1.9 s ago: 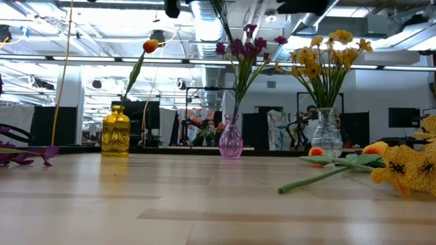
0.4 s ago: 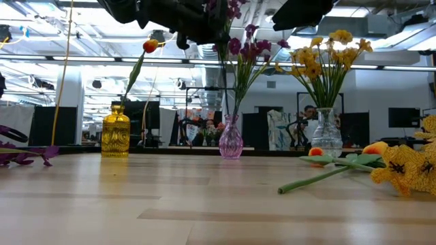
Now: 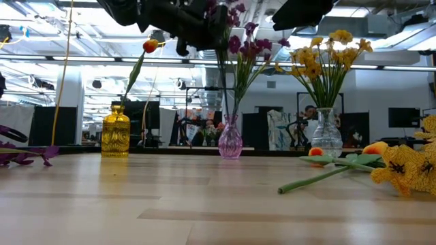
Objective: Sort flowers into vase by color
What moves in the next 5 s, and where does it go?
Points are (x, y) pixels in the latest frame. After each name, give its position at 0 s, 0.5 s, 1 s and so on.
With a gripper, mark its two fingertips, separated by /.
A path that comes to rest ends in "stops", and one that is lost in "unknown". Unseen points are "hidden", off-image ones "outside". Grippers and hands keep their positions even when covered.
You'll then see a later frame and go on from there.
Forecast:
purple flower bunch: (223, 48) (227, 61) (225, 71) (221, 71) (217, 72) stops
robot's left gripper: (228, 47)/(229, 47) (231, 61)/(233, 61) (226, 66)/(237, 62) (217, 53)/(228, 46) (197, 37)/(206, 29) (194, 32)/(202, 23) (158, 26)/(163, 11) (94, 39)/(103, 13) outside/(15, 32) outside outside

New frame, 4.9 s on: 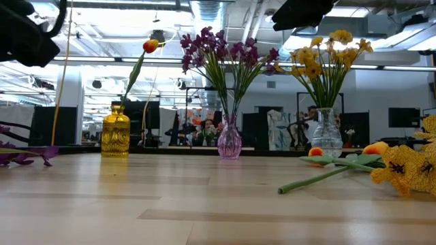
purple flower bunch: (15, 152) (15, 152) (15, 152) (15, 152) (15, 151) (19, 145) (77, 125) (170, 97) (223, 47) (234, 24) (232, 26)
robot's left gripper: outside outside outside outside outside outside outside (187, 98)/(188, 97) (242, 24)/(243, 23) (239, 8)/(240, 7) (234, 17)/(235, 16)
robot's right gripper: (275, 21)/(276, 30) (275, 21)/(276, 30) (275, 21)/(276, 30) (275, 21)/(276, 30) (275, 21)/(276, 30) (275, 21)/(276, 30) (294, 1)/(293, 13) (310, 1)/(307, 15) (311, 5)/(308, 17) (309, 7)/(307, 19) (300, 22)/(299, 31)

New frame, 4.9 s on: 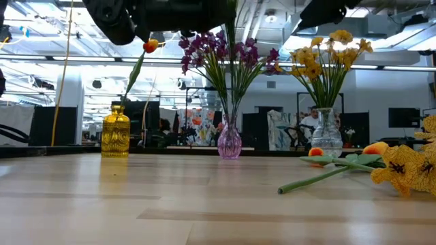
purple flower bunch: (244, 78) (244, 78) (244, 78) (234, 78) (234, 79) (235, 80) (240, 80) (254, 75) (252, 74) (247, 76) (248, 76)
purple flower bunch: (231, 24) (234, 31) (238, 37) (236, 44) (236, 48) (238, 51) (239, 53) (235, 55) (231, 59) (230, 65) (230, 66)
robot's left gripper: (235, 15)/(235, 15) (240, 33)/(240, 33) (242, 27)/(243, 27) (242, 27)/(242, 27) (241, 36)/(242, 36) (243, 46)/(244, 46) (244, 43)/(245, 43) (237, 47)/(238, 46) (232, 50)/(233, 50) (233, 60)/(234, 60) (230, 62)/(236, 61)
robot's right gripper: (302, 19)/(301, 29) (294, 27)/(295, 35) stops

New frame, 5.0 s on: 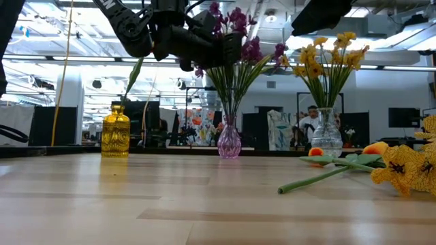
robot's left gripper: (230, 62)/(236, 61) (227, 63)/(240, 61) (226, 57)/(239, 55) (220, 47)/(232, 46) (215, 40)/(227, 38) (214, 49)/(226, 49) (212, 50)/(223, 51) (206, 47)/(216, 47) (204, 49)/(213, 49) (197, 48)/(205, 48) (184, 44)/(191, 45)

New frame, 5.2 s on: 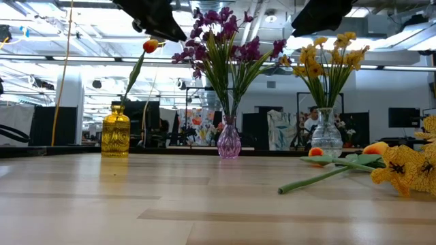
orange tulip: (342, 162) (342, 162) (342, 162) (342, 162) (342, 162) (341, 163) (339, 162) (320, 128) (323, 58) (283, 51) (237, 45)
orange tulip: (344, 168) (344, 168) (344, 168) (344, 168) (344, 168) (344, 168) (375, 165) (382, 165) stops
yellow flower bunch: (410, 163) (410, 163) (410, 163) (410, 163) (410, 163) (410, 163) (421, 165) stops
robot's left gripper: (179, 41)/(185, 41) (170, 31)/(173, 24) (163, 32)/(161, 18) (171, 61)/(167, 51) (178, 90)/(175, 85) (183, 85)/(181, 79) (182, 86)/(180, 78) (179, 68)/(175, 53) (150, 36)/(143, 17) (168, 25)/(163, 0) (205, 7)/outside
robot's right gripper: (294, 27)/(296, 36) (306, 38)/(309, 50) (311, 63)/(319, 74) (314, 118)/(330, 121) (321, 150)/(339, 147) (324, 167)/(340, 163) (329, 165)/(332, 165) (308, 132)/(311, 132) (307, 60)/(309, 62) (259, 36)/(260, 39) (221, 23)/(221, 26)

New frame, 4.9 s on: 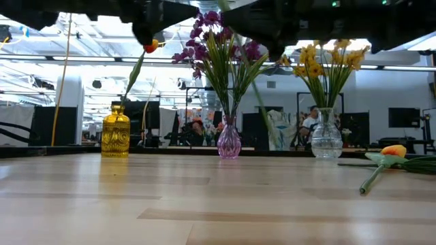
orange tulip: (239, 45) (228, 45) (227, 45) (223, 43) (182, 27) (127, 13) (104, 14) (102, 19) (106, 24) (111, 30) (116, 39)
robot's left gripper: (197, 9)/outside outside outside outside outside outside (111, 6)/(111, 6) (112, 11)/(113, 11) (115, 13)/(116, 13) (120, 20)/(121, 20) (126, 29)/(127, 29)
robot's right gripper: (225, 21)/(225, 25) (214, 15)/(215, 18) (214, 14)/(215, 17) (214, 13)/(215, 19) (229, 23)/(230, 35) (243, 22)/(244, 35) (243, 23)/(243, 37) (243, 24)/(243, 37) (242, 24)/(243, 37) stops

